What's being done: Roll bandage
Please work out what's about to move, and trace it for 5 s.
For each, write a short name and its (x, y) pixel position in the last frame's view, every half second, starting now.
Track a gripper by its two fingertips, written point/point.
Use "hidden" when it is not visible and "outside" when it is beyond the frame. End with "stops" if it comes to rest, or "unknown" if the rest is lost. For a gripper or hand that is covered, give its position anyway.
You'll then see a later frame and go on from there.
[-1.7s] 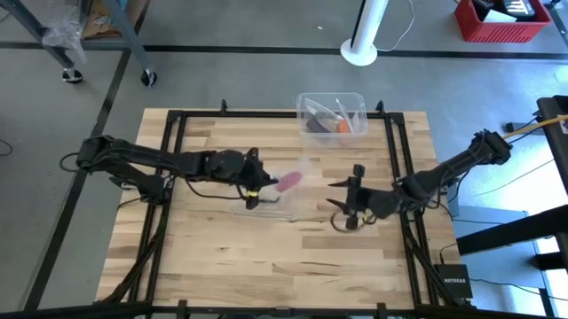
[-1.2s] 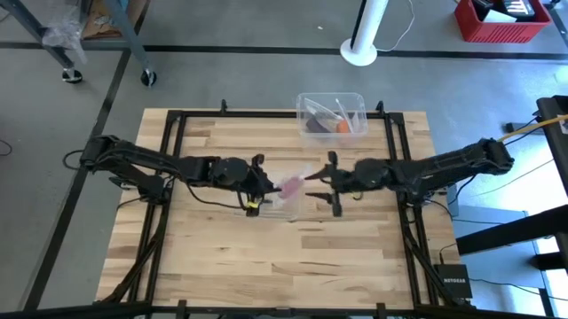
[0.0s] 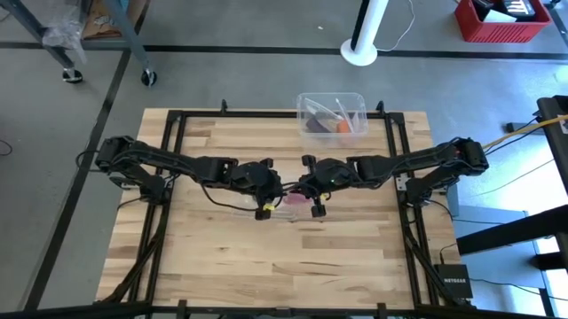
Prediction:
bagged pink bandage roll: (296, 199) (313, 165) (330, 130) (329, 105) (311, 98) (309, 100) (309, 108) (308, 113) (311, 117) (313, 121) (315, 124)
robot's left gripper: (286, 195)/(286, 195) (289, 186)/(289, 194) (280, 165)/(282, 176) (276, 158)/(279, 167) (278, 163)/(280, 173) (276, 167)/(278, 177) stops
robot's right gripper: (290, 191)/(290, 191) (296, 181)/(296, 181) (325, 145)/(325, 145) (339, 94)/(339, 94) (321, 84)/(321, 84) (322, 88)/(322, 88) (322, 97)/(322, 97) (316, 109)/(316, 109) (322, 115)/(326, 110) (325, 110)/(332, 101) (320, 115)/(326, 106)

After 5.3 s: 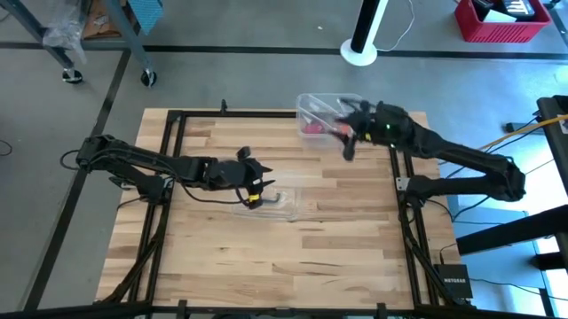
clear lid with black handle: (265, 196) (265, 196) (265, 196) (265, 196) (266, 196) (271, 196) (277, 196) (278, 195) (279, 194) (284, 193) (289, 202)
robot's left gripper: (273, 171)/(275, 180) (249, 171)/(254, 179) (230, 175)/(236, 180) (230, 185)/(236, 189) (226, 186)/(232, 189) (234, 190)/(240, 192) (241, 192)/(246, 195) (250, 189)/(254, 193) (252, 189)/(255, 192) (251, 179)/(252, 183) (248, 179)/(248, 184)
robot's right gripper: (327, 128)/(332, 117) (323, 185)/(324, 175) (319, 191)/(323, 183) (317, 202)/(323, 192) (306, 202)/(312, 193) (301, 204)/(307, 195) (301, 203)/(307, 195) (299, 206)/(303, 196) (301, 205)/(301, 203) (312, 196)/(312, 194) (317, 197)/(317, 195)

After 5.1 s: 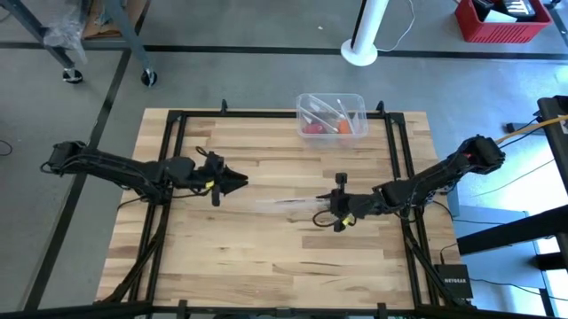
clear lid with black handle: (290, 204) (286, 203) (293, 191) (293, 193) (292, 195) (291, 197) (289, 198) (284, 185) (275, 150) (266, 115) (261, 96)
robot's left gripper: (249, 180)/(249, 184) (258, 186)/(258, 191) (282, 191)/(282, 198) (296, 190)/(296, 197) (292, 199)/(291, 207) (289, 205)/(288, 213) (290, 201)/(290, 207) (292, 200)/(292, 201) (288, 177)/(288, 179) (283, 140)/(283, 141) (262, 102)/(262, 104)
robot's right gripper: (316, 199)/(316, 196) (315, 209)/(315, 208) (325, 198)/(323, 197) (324, 198)/(323, 196) (325, 200)/(323, 198) (318, 203)/(317, 201) (319, 206)/(318, 204) (323, 207)/(319, 201) (333, 182)/(332, 170) (343, 154)/(346, 143) (363, 102)/(372, 96)

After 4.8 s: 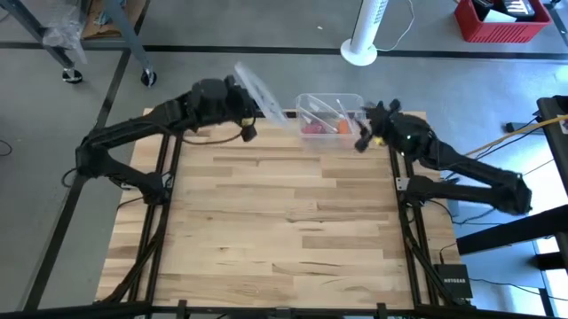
bagged pink bandage roll: (315, 125) (306, 137) (297, 148) (294, 153) (294, 154) (289, 155) (284, 156) stops
clear lid with black handle: (261, 94) (261, 100) (261, 106) (255, 122) (255, 134) (255, 128) (254, 117) (264, 119) (282, 128) (289, 134) (292, 139)
clear plastic box: (332, 119) (321, 127) (311, 136) (307, 139) (307, 141) (302, 143) (295, 145) stops
robot's left gripper: (266, 106)/(267, 107) (261, 110)/(261, 111) (259, 114)/(259, 116) (252, 123)/(252, 125) (244, 144)/(244, 145) (255, 126)/(256, 127) (244, 125)/(245, 126) (254, 134)/(255, 135) (271, 134)/(271, 136) (289, 132)/(290, 134) (296, 141)/(296, 144)
robot's right gripper: (352, 119)/(359, 110) (372, 97)/(382, 93) (347, 117)/(354, 112) (338, 117)/(345, 111) (340, 116)/(347, 109) (335, 126)/(341, 120) (337, 123)/(343, 116) (335, 136)/(340, 129) (327, 140)/(331, 134) stops

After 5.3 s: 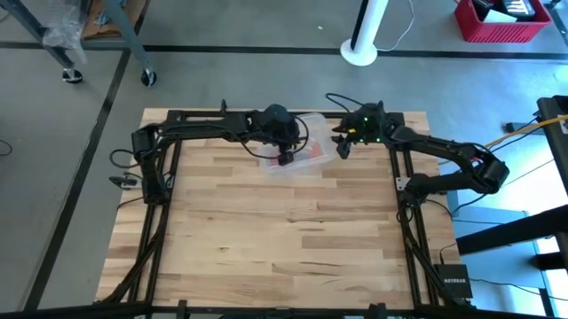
robot's left gripper: (298, 140)/(298, 143) (301, 137)/(302, 145) (295, 125)/(296, 137) (264, 126)/(268, 137) (264, 113)/(268, 123) (267, 116)/(270, 126) (245, 153)/(245, 153) (234, 166)/(234, 167) (231, 169)/(231, 170) (226, 170)/(226, 170) (220, 172)/(220, 172)
robot's right gripper: (328, 138)/(332, 131) (331, 135)/(336, 128) (321, 118)/(326, 110) (317, 121)/(322, 114) (318, 117)/(323, 110) (323, 111)/(327, 103) (339, 139)/(339, 139) (353, 151)/(353, 150) (352, 152)/(352, 151) (348, 156)/(349, 156) (347, 165)/(347, 164)

